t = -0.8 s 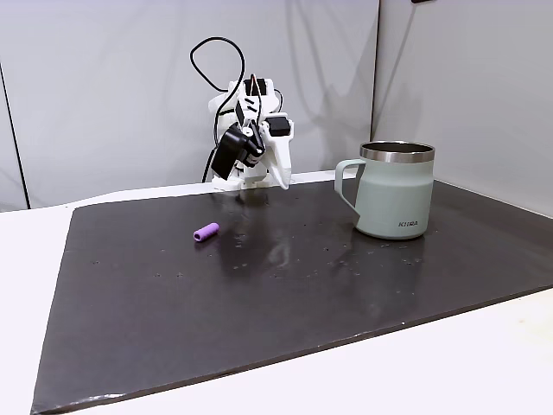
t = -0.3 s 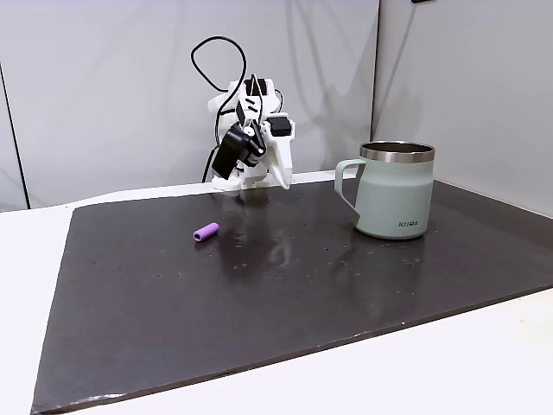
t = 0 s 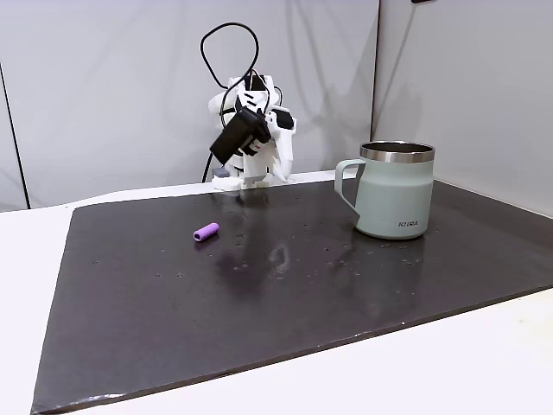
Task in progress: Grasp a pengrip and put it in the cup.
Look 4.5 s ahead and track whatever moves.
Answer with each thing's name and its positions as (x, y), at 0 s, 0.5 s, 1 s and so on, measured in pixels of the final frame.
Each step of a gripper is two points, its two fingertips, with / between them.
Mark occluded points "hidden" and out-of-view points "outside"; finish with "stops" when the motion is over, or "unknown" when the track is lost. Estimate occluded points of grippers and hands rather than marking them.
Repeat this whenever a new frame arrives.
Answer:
purple pen grip: (206, 232) (206, 232) (206, 232) (206, 232) (206, 232) (206, 232) (206, 225) (233, 194) (296, 133) (331, 101)
white robot gripper: (283, 181)/(286, 181) (259, 163)/(263, 163) (235, 190)/(239, 190) (212, 202)/(229, 202) (189, 213)/(219, 215) (184, 233)/(211, 235) (192, 232)/(208, 233) (224, 200)/(232, 200) (286, 136)/(294, 138) (321, 105)/(329, 106)

